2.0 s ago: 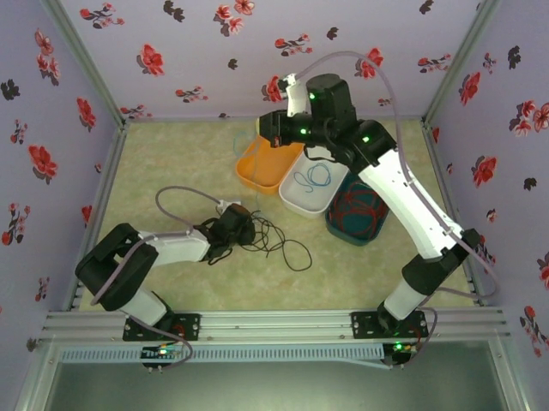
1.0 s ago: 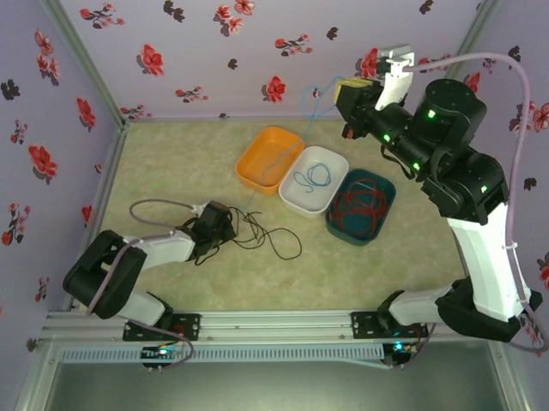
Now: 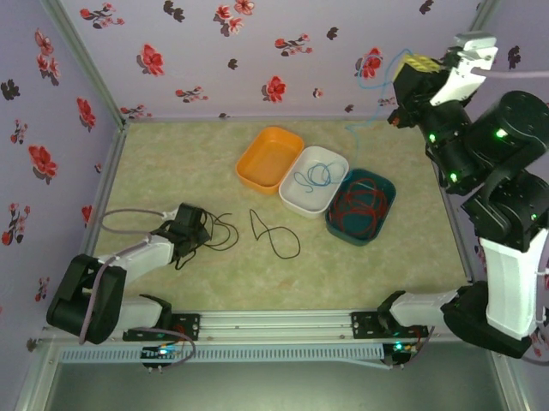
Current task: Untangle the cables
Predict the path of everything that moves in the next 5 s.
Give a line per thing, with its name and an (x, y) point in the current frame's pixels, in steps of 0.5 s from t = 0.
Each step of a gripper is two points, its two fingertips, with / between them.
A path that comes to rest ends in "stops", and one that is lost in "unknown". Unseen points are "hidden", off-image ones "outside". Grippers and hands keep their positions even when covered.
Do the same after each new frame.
blue cable: (365, 111) (352, 120) (338, 128) (327, 137) (317, 147) (323, 119) (326, 104) (330, 103) (350, 86) (356, 85) (348, 101)
robot's right gripper: (405, 58)/(405, 58) (349, 62)/(349, 62) (348, 63)/(348, 63) (339, 75)/(339, 75) (329, 108)/(329, 108) (345, 68)/(345, 68) (345, 57)/(345, 57) (346, 42)/(347, 42) (371, 9)/(371, 9) outside (385, 19)/(385, 19)

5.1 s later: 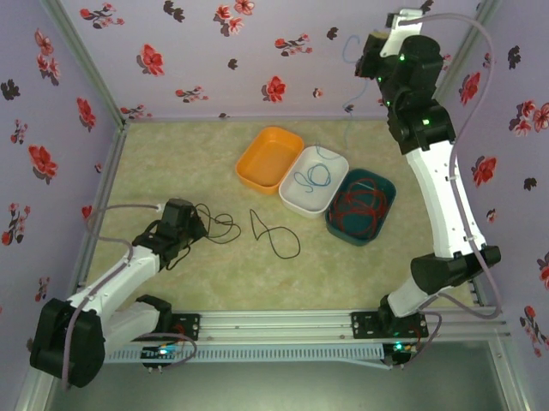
blue cable: (347, 104) (347, 107) (333, 124) (325, 145) (317, 167) (308, 183) (304, 189) stops
black cable: (276, 236) (276, 236) (276, 236) (276, 236) (276, 236) (276, 236) (276, 236) (276, 236) (276, 236) (274, 234) (269, 207)
black cable: (213, 219) (215, 216) (216, 215) (218, 213) (219, 210) (219, 210) (218, 210) (214, 210) (207, 213) stops
robot's left gripper: (197, 226)/(198, 225) (199, 219)/(200, 219) (200, 218)/(201, 218) (203, 217)/(203, 217) (204, 215)/(205, 214) (204, 211)/(204, 211) (203, 211)/(204, 210) (199, 210)/(200, 210) (188, 212)/(189, 212) (187, 217)/(188, 217) (187, 217)/(188, 217)
robot's right gripper: (375, 36)/(375, 36) (359, 66)/(359, 66) (358, 73)/(358, 73) (342, 103)/(342, 103) (328, 122)/(328, 122) (317, 157)/(317, 157) (312, 180)/(322, 181) (287, 180)/(301, 178) (262, 221)/(275, 214) (263, 217)/(263, 217) (259, 184)/(259, 184)

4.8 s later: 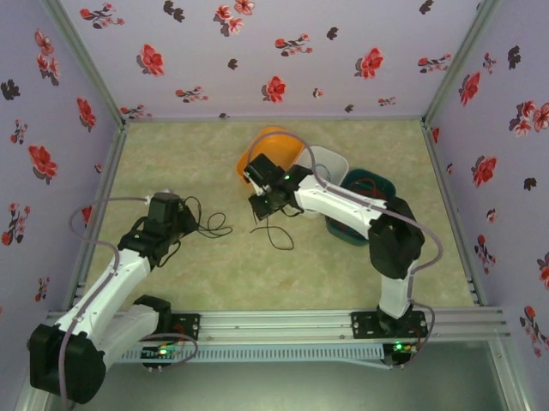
black cable: (271, 229) (266, 172) (268, 153) (268, 161) (265, 171) (266, 168) stops
black cable: (208, 222) (208, 222) (208, 222) (209, 222) (211, 221) (216, 221) (233, 229) (246, 237) (252, 243) stops
black cable: (204, 216) (204, 216) (204, 216) (205, 216) (207, 216) (214, 216) (234, 227) (247, 233) stops
robot's left gripper: (187, 217)/(188, 217) (187, 217)/(187, 216) (187, 217)/(188, 216) (188, 217)/(189, 216) (191, 216)/(191, 216) (194, 214)/(195, 214) (217, 219)/(218, 218) (231, 224)/(240, 222) (217, 223)/(234, 219) (215, 227)/(228, 224) (215, 228)/(223, 226)
robot's right gripper: (262, 207)/(262, 207) (268, 149)/(268, 149) (272, 122)/(272, 122) (273, 135)/(273, 135) (272, 155)/(273, 155) (267, 148)/(280, 147) (276, 166)/(291, 164) (279, 202)/(295, 199) (277, 218)/(291, 214) (271, 239)/(286, 231) (256, 235)/(271, 230)

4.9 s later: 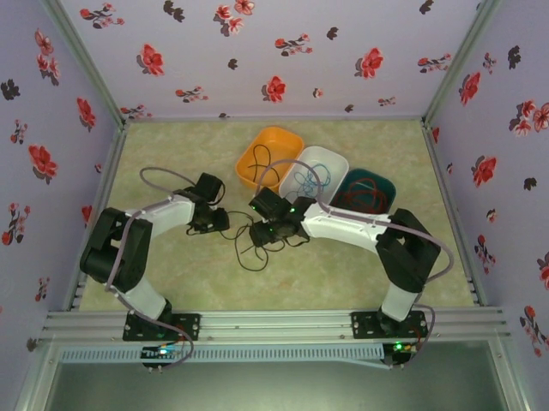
black cable: (253, 244) (252, 242) (259, 215) (265, 188) (299, 147) (324, 113) (295, 120) (274, 123) (278, 127) (267, 147) (270, 158)
black cable: (250, 233) (248, 230) (237, 226) (226, 223) (221, 225) (217, 226) (213, 218) (204, 210) (202, 205) (202, 204) (207, 198)
robot's left gripper: (215, 228)/(224, 226) (217, 227)/(217, 227) (201, 224)/(202, 224) (179, 232)/(180, 232) (177, 236)/(177, 236) (177, 235)/(177, 234) (175, 220)/(175, 220) (176, 211)/(177, 211) (177, 204)/(177, 204) (178, 202)/(178, 202) (182, 197)/(182, 197)
robot's right gripper: (258, 236)/(274, 230) (259, 233)/(261, 233) (267, 210)/(267, 210) (281, 179)/(281, 179) (311, 127)/(311, 127) (348, 99)/(348, 99) (311, 103)/(311, 103) (291, 106)/(292, 106) (290, 114)/(290, 114) (279, 130)/(279, 130) (277, 150)/(277, 150)

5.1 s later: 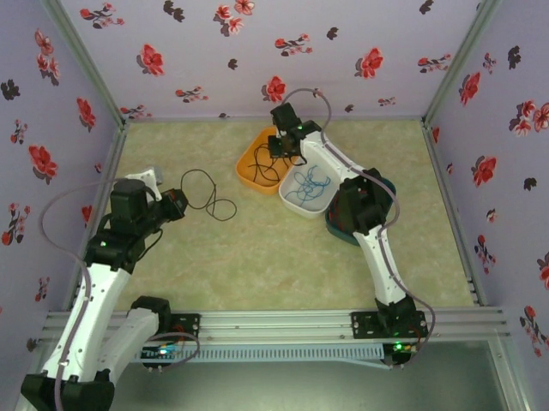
black cable: (208, 197) (210, 188) (212, 183) (210, 177) (223, 164) (236, 152) (250, 139) (265, 141) (268, 148) (269, 157) (271, 160)
robot's left gripper: (183, 194)/(184, 194) (186, 186)/(186, 186) (187, 179)/(188, 179) (187, 175)/(187, 175) (188, 174)/(188, 173) (191, 174)/(192, 174) (222, 150)/(222, 150) (242, 148)/(242, 148) (246, 159)/(246, 158) (245, 165)/(252, 165) (240, 158)/(253, 156)
robot's right gripper: (276, 151)/(279, 151) (273, 152)/(287, 150) (255, 176)/(268, 170) (227, 209)/(240, 196) (215, 206)/(226, 195) (238, 173)/(238, 173) (269, 140)/(269, 140) (275, 145)/(275, 145) (269, 144)/(269, 144) (271, 159)/(279, 160) (276, 152)/(287, 152)

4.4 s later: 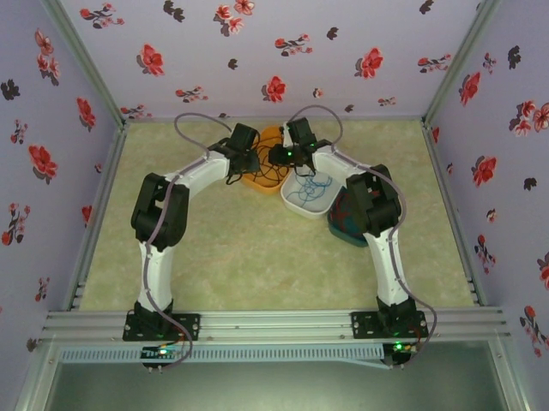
robot's left gripper: (247, 165)/(250, 164) (241, 161)/(253, 159) (229, 153)/(249, 150) (151, 190)/(183, 180) (130, 211)/(162, 201) (140, 206)/(171, 200) (153, 188)/(182, 187) stops
robot's right gripper: (271, 158)/(277, 159) (274, 151)/(284, 152) (285, 143)/(299, 142) (338, 168)/(366, 170) (386, 185)/(416, 198) (386, 187)/(416, 199) (383, 183)/(413, 193) (375, 188)/(404, 196) (364, 185)/(392, 187) (368, 184)/(396, 188) (370, 184)/(398, 189)

